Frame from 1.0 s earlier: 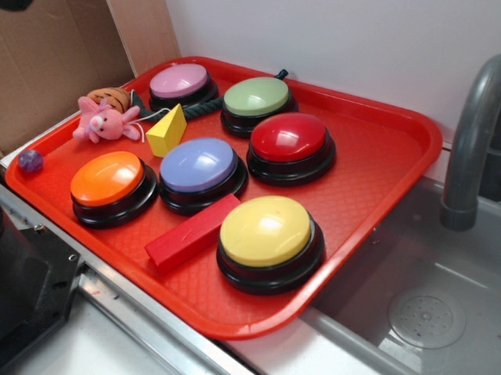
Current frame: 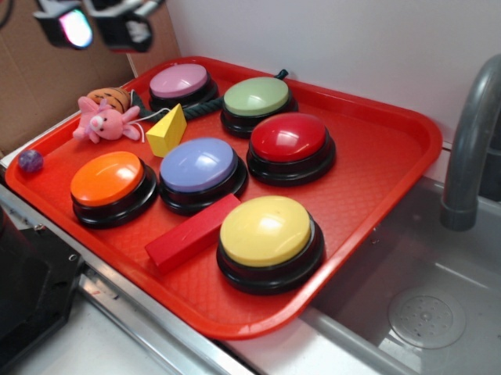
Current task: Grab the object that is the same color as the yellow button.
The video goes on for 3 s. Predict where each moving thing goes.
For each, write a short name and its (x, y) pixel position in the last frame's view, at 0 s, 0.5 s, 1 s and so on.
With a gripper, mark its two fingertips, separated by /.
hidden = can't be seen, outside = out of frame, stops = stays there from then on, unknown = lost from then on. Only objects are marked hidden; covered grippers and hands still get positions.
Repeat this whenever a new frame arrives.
yellow wedge block: (167, 131) (167, 131) (167, 131) (166, 131) (159, 124) (153, 103) (160, 85)
robot's right gripper: (85, 55)/(134, 57) (148, 102)/(198, 102) (145, 127)/(193, 128) (148, 141)/(195, 142) (155, 146)/(185, 148) (145, 114)/(173, 118) (167, 98)/(193, 106)

